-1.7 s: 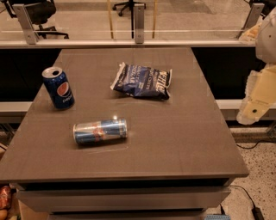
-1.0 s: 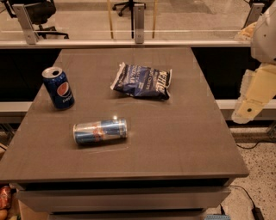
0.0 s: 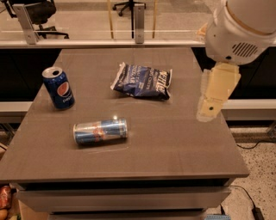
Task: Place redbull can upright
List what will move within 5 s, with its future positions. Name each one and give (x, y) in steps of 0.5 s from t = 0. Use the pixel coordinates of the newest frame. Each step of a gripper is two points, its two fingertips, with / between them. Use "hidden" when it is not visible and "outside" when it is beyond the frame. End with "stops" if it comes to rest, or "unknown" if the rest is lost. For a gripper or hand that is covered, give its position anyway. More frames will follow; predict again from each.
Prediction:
robot gripper with pale yellow fingers: (204, 119)/(197, 37) (182, 124)/(175, 43) (164, 129)/(158, 50) (149, 135)/(145, 58) (139, 140)/(135, 64) (131, 144)/(126, 70) (125, 147)/(120, 75) (120, 149)/(115, 78) (115, 151)/(110, 82) (112, 154)/(107, 85) (109, 158)/(105, 90)

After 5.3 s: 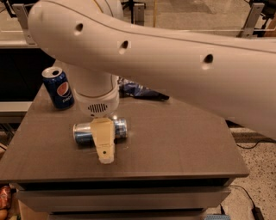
robot gripper with pale yellow fingers: (107, 162)/(103, 95) (105, 164)/(102, 98) (103, 165)/(101, 101) (102, 166)/(101, 103) (101, 166)/(100, 104) (101, 160)/(100, 108) (102, 147)/(100, 122) (102, 142)/(100, 125) (102, 143)/(100, 126) (102, 142)/(101, 125) (103, 138)/(103, 122)

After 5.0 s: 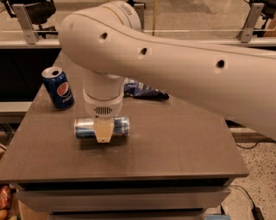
blue and silver Red Bull can: (102, 127) (106, 119) (109, 114) (111, 109) (109, 106) (106, 104) (105, 104) (103, 106) (101, 107) stops
robot gripper with pale yellow fingers: (103, 138)/(103, 122) (107, 131)/(107, 114) (108, 126)/(109, 108) (109, 122)/(110, 104) (106, 119)/(108, 101) (103, 117)/(106, 99) (100, 117)/(104, 99) (98, 119)/(102, 100) (96, 120)/(100, 101) (95, 121)/(100, 101) (94, 122)/(100, 102)

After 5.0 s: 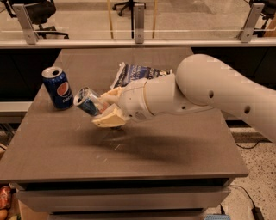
blue and silver Red Bull can: (100, 108) (101, 109) (102, 110) (103, 109) (104, 109) (106, 109) (107, 109) (108, 109) (109, 109) stops
robot gripper with pale yellow fingers: (94, 122)/(100, 102) (94, 122)/(101, 102) (95, 123)/(103, 103) (96, 123)/(104, 103) (97, 122)/(105, 102) (98, 121)/(107, 102) (100, 121)/(109, 102) (101, 121)/(110, 102) (102, 121)/(112, 102) stops

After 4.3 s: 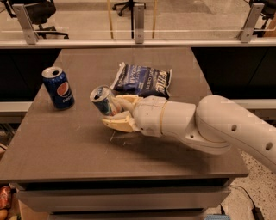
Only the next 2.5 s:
blue and silver Red Bull can: (110, 109) (111, 109) (111, 109) (113, 108) (118, 108) (121, 108)
robot gripper with pale yellow fingers: (103, 121)/(113, 102) (103, 121)/(113, 102) (104, 121)/(114, 102) (104, 120)/(116, 101) (103, 133)/(127, 94) (102, 146)/(135, 88)

